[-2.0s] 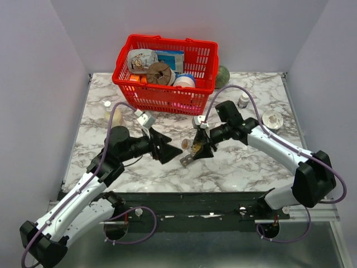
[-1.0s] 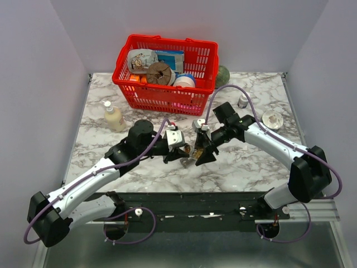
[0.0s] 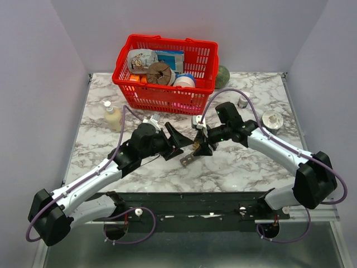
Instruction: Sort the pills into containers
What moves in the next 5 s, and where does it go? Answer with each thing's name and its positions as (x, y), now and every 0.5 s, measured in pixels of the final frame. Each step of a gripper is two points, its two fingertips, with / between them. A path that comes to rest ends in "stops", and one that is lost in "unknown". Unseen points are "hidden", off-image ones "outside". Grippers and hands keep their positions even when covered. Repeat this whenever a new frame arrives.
clear glass pill bottle: (195, 145) (194, 147) (194, 152) (196, 153) (196, 148) (195, 143) (195, 141) (196, 148) (197, 152) (197, 150) (196, 147)
small gold bottle cap: (187, 143) (186, 146) (187, 150) (188, 151) (188, 146) (188, 141) (187, 138) (188, 146) (188, 151) (189, 149) (189, 146)
robot's left gripper: (183, 150)/(192, 141) (166, 143)/(179, 153) (179, 139)/(185, 160) (189, 146)/(191, 162) (189, 146)/(192, 152) (186, 142)/(191, 139) (180, 138)/(190, 131) (173, 142)/(182, 159) (186, 141)/(189, 162) (191, 148)/(192, 157) (189, 145)/(194, 150)
robot's right gripper: (193, 154)/(193, 143) (193, 156)/(191, 146) (195, 163)/(191, 153) (196, 164)/(192, 154) (195, 162)/(192, 151) (194, 153)/(193, 142) (193, 150)/(193, 140) (195, 159)/(192, 148) (196, 163)/(193, 153) (196, 164)/(193, 153) (195, 158)/(193, 147)

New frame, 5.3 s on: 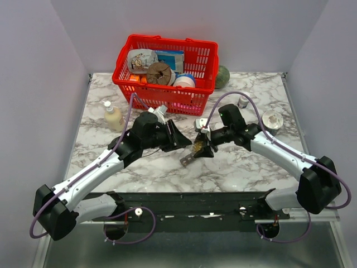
clear glass pill bottle: (196, 146) (196, 143) (195, 141) (195, 141) (196, 145) (204, 135) (238, 98) (273, 61) (270, 83) (249, 123) (230, 148)
small gold bottle cap: (189, 143) (166, 149) (144, 155) (139, 157) stops
robot's left gripper: (186, 145)/(191, 143) (173, 138)/(178, 134) (141, 157)/(148, 156) (133, 156)/(150, 154) (155, 140)/(170, 142) (168, 131)/(178, 140) (165, 128)/(176, 138) (165, 131)/(176, 141) (166, 132)/(177, 142) (165, 133)/(176, 143) (163, 134)/(174, 146)
robot's right gripper: (194, 155)/(193, 144) (194, 150)/(194, 139) (194, 150)/(194, 139) (195, 150)/(195, 140) (195, 155)/(193, 145) (199, 144)/(198, 134) (233, 67)/(240, 56) (244, 68)/(246, 53) (257, 87)/(261, 69) (228, 138)/(229, 124) (222, 159)/(222, 146)

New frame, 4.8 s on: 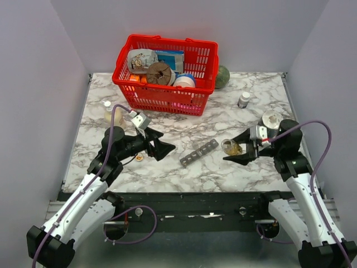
clear glass pill bottle: (233, 148) (226, 148) (220, 148) (214, 149) (211, 149) stops
robot's left gripper: (164, 134)/(175, 145) (159, 133)/(172, 145) (158, 132)/(171, 145) (156, 131)/(170, 144) (147, 128)/(163, 139) stops
robot's right gripper: (224, 156)/(224, 143) (223, 162)/(221, 150) (219, 161)/(217, 151) (214, 159)/(213, 149) (212, 160)/(212, 151) (213, 160)/(214, 151) stops

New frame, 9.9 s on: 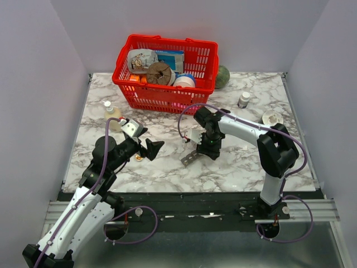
clear glass pill bottle: (205, 149) (205, 149) (203, 146) (201, 143) (202, 140) (206, 137) (209, 134) stops
small gold bottle cap: (139, 157) (139, 157) (139, 157) (139, 157) (139, 157) (139, 157) (139, 157) (139, 157) (139, 157) (156, 149) (173, 138)
robot's left gripper: (148, 129)/(164, 141) (148, 129)/(164, 141) (148, 130)/(164, 142) (144, 131)/(161, 139) (136, 147)/(153, 143) (132, 154)/(149, 148) (132, 158)/(146, 152) (134, 158)/(144, 153) (136, 156)/(143, 154) (154, 147)/(160, 146) (173, 133)/(177, 135)
robot's right gripper: (213, 159)/(214, 150) (212, 159)/(213, 150) (207, 156)/(208, 146) (201, 150)/(202, 139) (194, 150)/(190, 137) (206, 146)/(201, 131) (203, 146)/(199, 133) (203, 145)/(200, 132) stops

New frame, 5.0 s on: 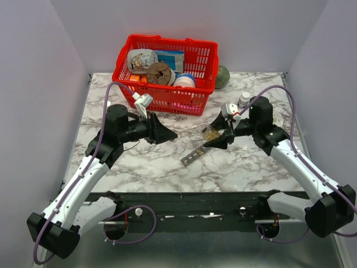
clear glass pill bottle: (210, 133) (206, 129) (202, 130) (201, 132) (200, 133) (200, 137) (199, 142) (197, 138) stops
small gold bottle cap: (173, 138) (182, 131) (186, 126) (189, 127) (191, 128) (192, 132) (192, 137) (191, 133) stops
robot's left gripper: (173, 133)/(177, 135) (184, 127)/(187, 127) (186, 123)/(191, 122) (189, 124)/(194, 123) (191, 125)/(196, 124) (192, 129)/(197, 130) (192, 131)/(196, 137) (180, 123)/(190, 133) (180, 128)/(193, 124) (186, 129)/(196, 125) (190, 130)/(196, 129)
robot's right gripper: (204, 144)/(202, 132) (201, 139)/(201, 128) (197, 140)/(198, 128) (196, 141)/(197, 130) (196, 142)/(198, 131) (195, 148)/(196, 138) (194, 154)/(192, 144) (193, 151)/(191, 141) (193, 147)/(192, 137) stops

